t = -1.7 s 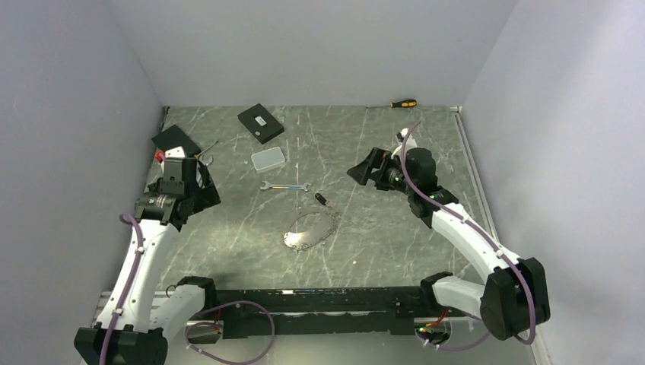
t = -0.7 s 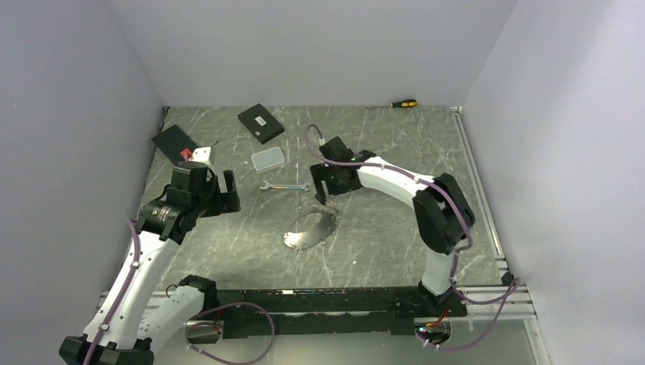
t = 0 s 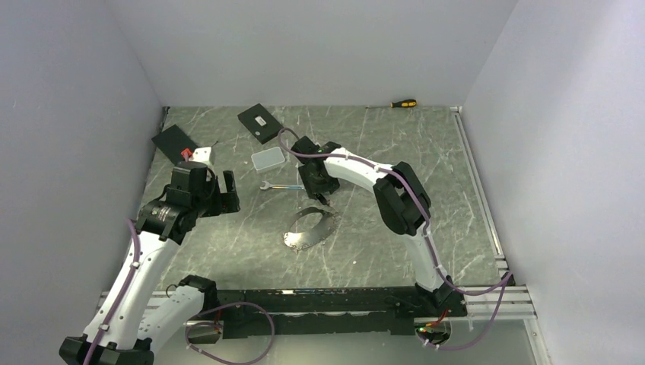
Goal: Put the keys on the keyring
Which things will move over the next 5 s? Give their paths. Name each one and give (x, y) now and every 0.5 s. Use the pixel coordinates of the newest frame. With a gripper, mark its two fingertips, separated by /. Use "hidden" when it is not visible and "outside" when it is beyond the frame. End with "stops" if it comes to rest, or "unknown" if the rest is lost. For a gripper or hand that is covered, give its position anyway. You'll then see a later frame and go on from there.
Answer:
key with black tag: (322, 201) (324, 196) (324, 189) (319, 183) (319, 186) (319, 186) (319, 186) (320, 185) (321, 185) (321, 191) (318, 196)
robot's left gripper: (206, 203)/(237, 200) (207, 204)/(237, 200) (216, 201)/(246, 199) (246, 186)/(267, 195) (282, 179)/(294, 196) (309, 190)/(315, 207) (314, 183)/(318, 194) (317, 184)/(320, 192) (321, 187)/(321, 188) (318, 190)/(318, 190) (314, 192)/(314, 192)
robot's right gripper: (316, 198)/(330, 193) (324, 197)/(324, 197) (323, 184)/(323, 184) (317, 172)/(317, 172) (314, 169)/(315, 169) (317, 176)/(318, 176) (318, 175)/(318, 175) (319, 174)/(320, 174) (320, 175)/(320, 175) (322, 180)/(324, 180) (321, 185)/(342, 182)

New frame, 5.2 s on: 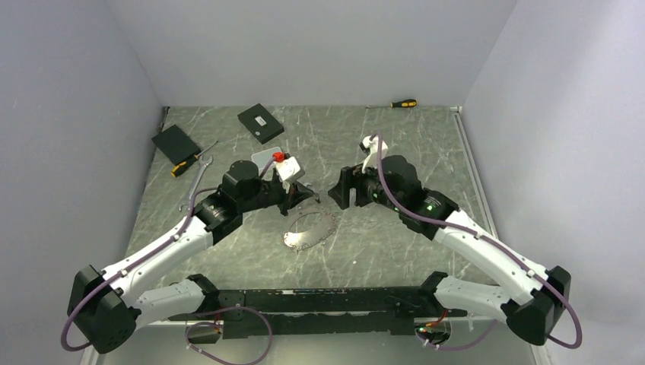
key with black tag: (316, 198) (318, 203) (325, 208) stops
robot's left gripper: (313, 193)/(313, 193) (317, 200)/(317, 200) (323, 204)/(323, 204) (325, 205)/(325, 205) (325, 205)/(325, 205) (322, 203)/(323, 209) (324, 205)/(324, 208) (326, 209)/(326, 209) stops
robot's right gripper: (329, 192)/(350, 183) (331, 218)/(340, 200) (329, 212)/(333, 201) (328, 206)/(329, 201) (327, 203)/(327, 203) (327, 208)/(327, 207) (327, 208)/(327, 208) (326, 212)/(328, 205) stops

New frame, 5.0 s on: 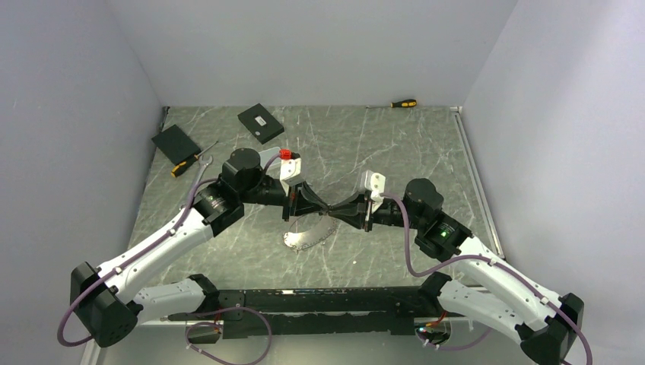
key with black tag: (326, 211) (326, 212) (325, 215) (326, 217) (329, 210) (341, 210) (340, 216) stops
robot's left gripper: (328, 208)/(328, 208) (328, 209)/(328, 209) (328, 210)/(328, 210) (328, 209)/(328, 209) (321, 195)/(327, 219) (293, 201)/(312, 214) (280, 227)/(293, 231) (280, 233)/(289, 237) (285, 232)/(288, 233) stops
robot's right gripper: (328, 213)/(329, 209) (329, 213)/(330, 209) (330, 211)/(330, 210) (330, 210)/(330, 210) (332, 206)/(332, 206) (344, 206)/(344, 206) (342, 214)/(342, 214) stops

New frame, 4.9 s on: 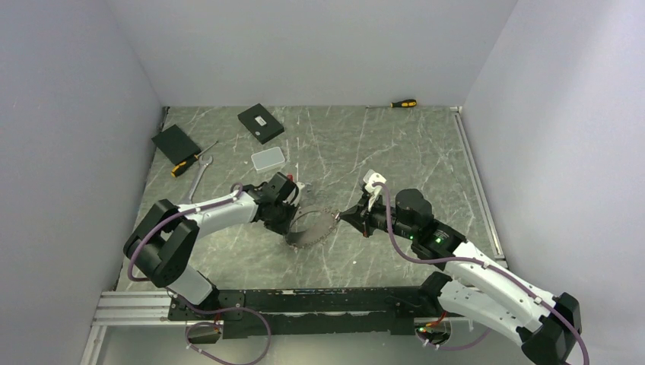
large metal keyring plate: (310, 226) (311, 209) (313, 208) (275, 209) (271, 225) (294, 224) (302, 225) (305, 227) (310, 228) (315, 232) (332, 237)
robot's left gripper: (287, 234)/(287, 234) (299, 203)/(299, 203) (306, 198)/(306, 198) (273, 194)/(273, 194) (289, 229)/(289, 229) (310, 216)/(310, 216) stops

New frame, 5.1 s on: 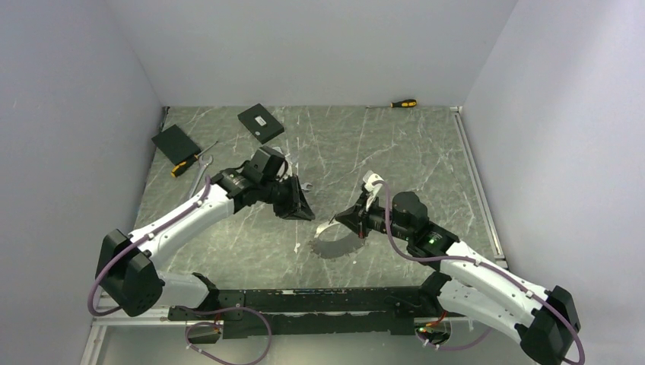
key with black tag: (333, 220) (346, 213) (349, 214) (350, 214) (351, 215) (350, 216) (351, 215) (351, 215) (351, 215) (348, 214) (343, 221)
large metal keyring plate: (337, 238) (338, 237) (338, 237) (338, 237) (338, 237) (338, 237) (338, 237) (339, 237) (338, 235) (327, 229) (321, 242)
robot's left gripper: (311, 218)/(314, 217) (295, 232)/(306, 233) (302, 228)/(310, 234) (309, 237)/(312, 245) (312, 238)/(314, 243) (313, 235)/(316, 243) (314, 234)/(316, 240) (315, 239)/(315, 239) (316, 235)/(316, 235) (317, 224)/(317, 224) (322, 230)/(322, 230)
robot's right gripper: (336, 216)/(336, 216) (350, 207)/(350, 207) (351, 209)/(351, 209) (352, 210)/(352, 210) (353, 211)/(353, 211) (353, 212)/(353, 212) (353, 211)/(354, 211) (354, 211)/(354, 211) (354, 211)/(354, 211) (351, 210)/(351, 210) (345, 215)/(345, 215)

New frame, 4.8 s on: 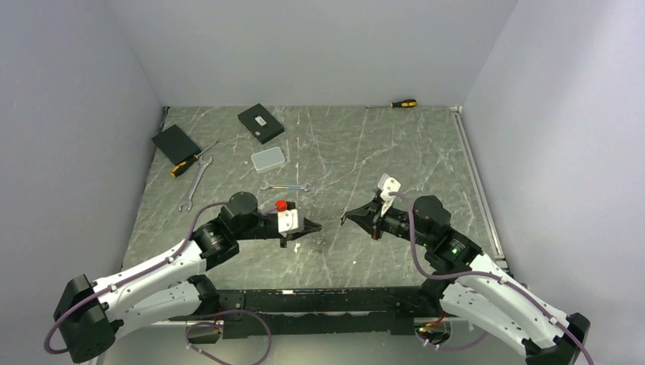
key with black tag: (343, 219) (343, 225) (342, 227) (344, 216) (354, 207) (349, 209) (345, 213) stops
large metal keyring plate: (321, 240) (324, 245) (328, 248) (329, 230) (340, 212) (331, 224) (324, 232) (322, 234) stops
robot's left gripper: (321, 228)/(321, 228) (323, 228)/(323, 228) (326, 228)/(326, 228) (327, 217)/(327, 217) (346, 195)/(346, 195) (319, 246)/(319, 246) (305, 245)/(308, 252) (299, 240)/(302, 244) (295, 249)/(300, 252) (301, 254)/(305, 255) (296, 250)/(301, 252)
robot's right gripper: (346, 213)/(347, 213) (345, 221)/(345, 221) (344, 222)/(345, 222) (348, 211)/(348, 210) (360, 201)/(360, 201) (350, 208)/(351, 208) (347, 212)/(347, 212) stops

